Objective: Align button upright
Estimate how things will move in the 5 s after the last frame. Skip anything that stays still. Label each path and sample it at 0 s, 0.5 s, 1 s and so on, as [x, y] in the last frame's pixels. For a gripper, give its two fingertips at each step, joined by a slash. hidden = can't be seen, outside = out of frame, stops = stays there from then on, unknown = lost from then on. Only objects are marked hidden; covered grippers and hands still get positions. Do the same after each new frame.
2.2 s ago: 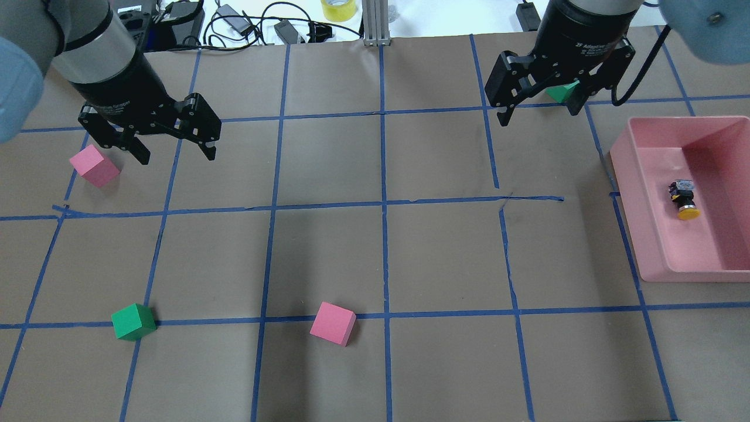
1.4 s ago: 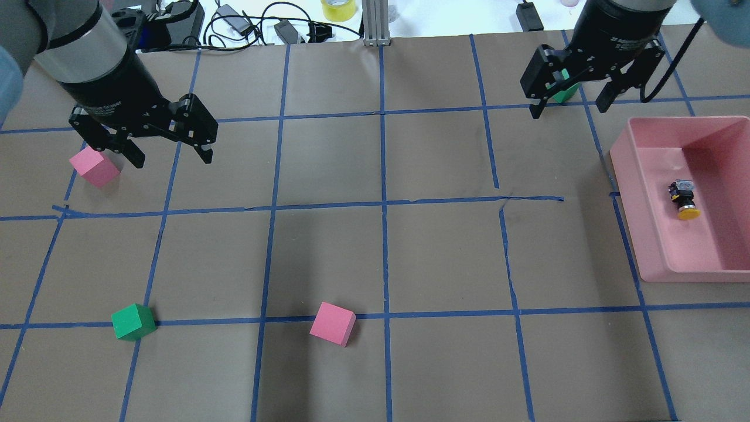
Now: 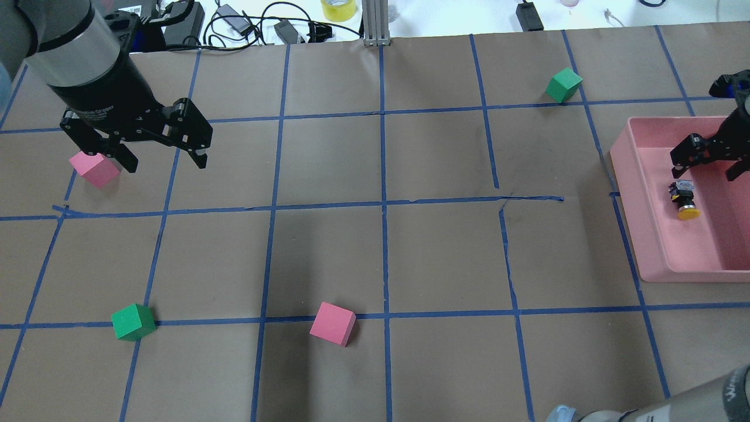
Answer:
robot's right gripper: [676, 174]/[727, 177] [672, 177]/[721, 180] [671, 179]/[718, 181] [663, 179]/[709, 181] [654, 176]/[697, 178] [654, 176]/[697, 176] [655, 176]/[699, 176] [651, 182]/[693, 181] [651, 183]/[693, 182] [652, 182]/[694, 181] [645, 176]/[686, 175]

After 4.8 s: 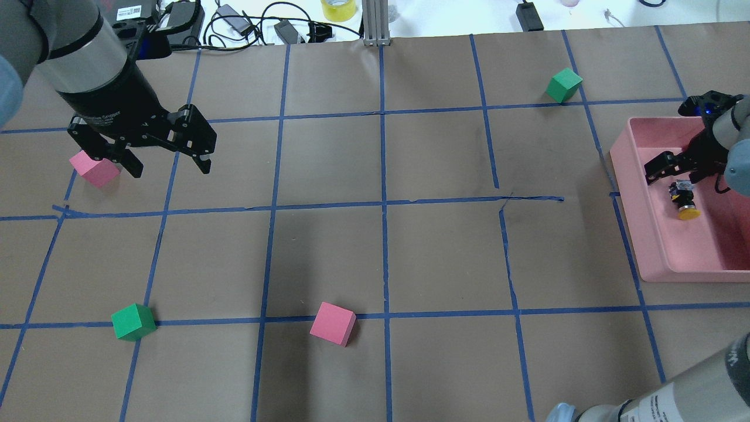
yellow-capped black push button: [684, 199] [684, 199] [684, 199] [684, 199] [684, 199] [684, 199] [684, 199] [686, 198] [689, 196] [696, 190] [678, 160]
robot's right gripper: [648, 180]/[690, 179] [642, 172]/[683, 172] [642, 172]/[683, 172] [654, 175]/[697, 172] [665, 183]/[709, 178] [665, 185]/[710, 180] [662, 187]/[707, 183] [661, 187]/[703, 183] [670, 187]/[690, 184] [681, 178]/[701, 175] [672, 137]/[693, 132]

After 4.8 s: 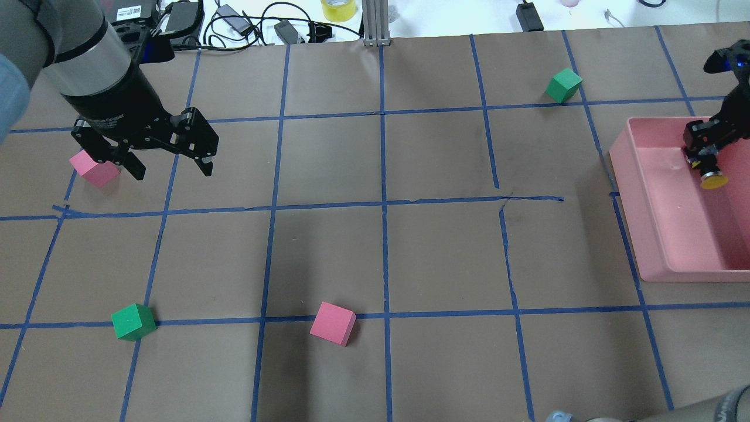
yellow-capped black push button: [709, 169] [617, 143] [526, 159] [428, 186] [369, 206] stops
robot's left gripper: [145, 175]/[207, 171] [146, 175]/[208, 171] [146, 174]/[208, 170] [146, 174]/[208, 170] [146, 174]/[209, 170] [147, 174]/[209, 170] [146, 173]/[209, 169] [144, 166]/[206, 161] [188, 177]/[245, 172] [272, 184]/[320, 176] [306, 193]/[348, 183]
robot's right gripper: [689, 153]/[710, 149] [602, 124]/[622, 118] [442, 150]/[462, 147] [368, 181]/[386, 179] [359, 191]/[377, 189] [361, 194]/[379, 192] [349, 171]/[392, 166] [413, 130]/[465, 128] [486, 120]/[551, 117] [503, 114]/[570, 110] [504, 113]/[571, 109]

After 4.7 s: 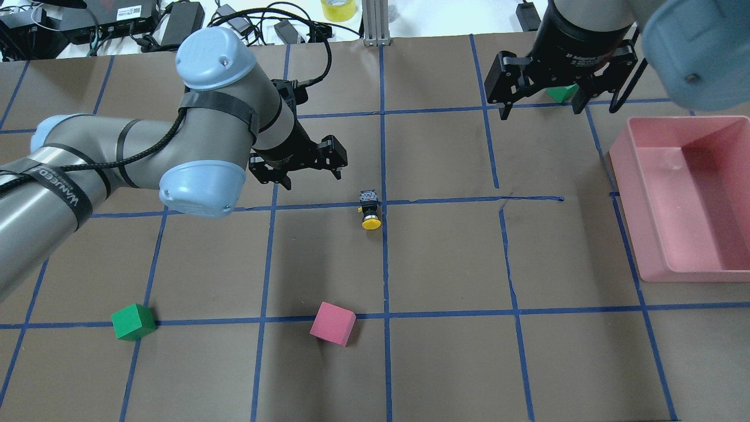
yellow-capped black push button: [370, 210] [370, 210] [370, 210] [370, 210] [370, 210] [372, 211] [374, 214] [381, 208] [387, 199] [388, 209] [389, 214]
robot's left gripper: [290, 185]/[335, 175] [319, 202]/[361, 194] [337, 218]/[378, 210] [350, 227]/[390, 220] [355, 223]/[391, 217] [364, 227]/[381, 224] [371, 230]/[387, 223] [387, 221]/[399, 206] [394, 208]/[400, 189] [396, 220]/[402, 201] [397, 226]/[402, 208]

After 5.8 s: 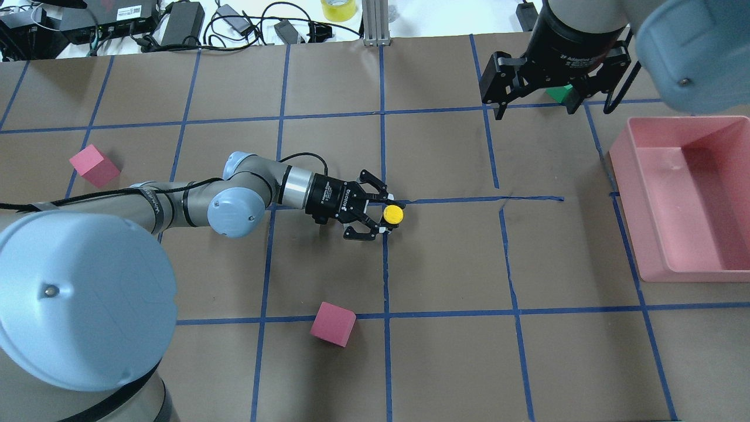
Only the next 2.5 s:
robot's left gripper: [399, 226]/[404, 208] [395, 230]/[403, 202] [382, 219]/[393, 185] [347, 197]/[363, 160] [263, 181]/[298, 150] [164, 138]/[221, 121]

